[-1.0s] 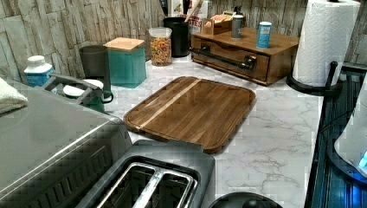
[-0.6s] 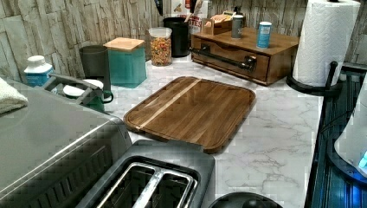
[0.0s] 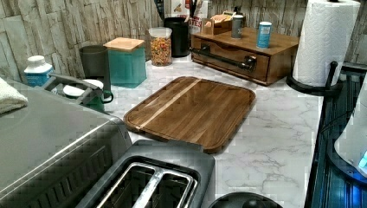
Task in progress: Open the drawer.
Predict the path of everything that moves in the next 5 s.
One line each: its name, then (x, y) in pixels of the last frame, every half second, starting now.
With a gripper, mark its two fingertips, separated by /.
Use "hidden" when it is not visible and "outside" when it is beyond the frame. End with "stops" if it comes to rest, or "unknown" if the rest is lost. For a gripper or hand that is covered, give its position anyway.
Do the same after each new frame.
black robot gripper: (163, 20)/(191, 17) (175, 31)/(199, 26) (188, 40)/(210, 34) (192, 41)/(213, 35) (192, 42)/(213, 36) (192, 43)/(212, 37) (192, 45)/(212, 38) (198, 53)/(217, 45) (204, 59)/(223, 51) (206, 64)/(225, 56) (204, 69)/(223, 61)

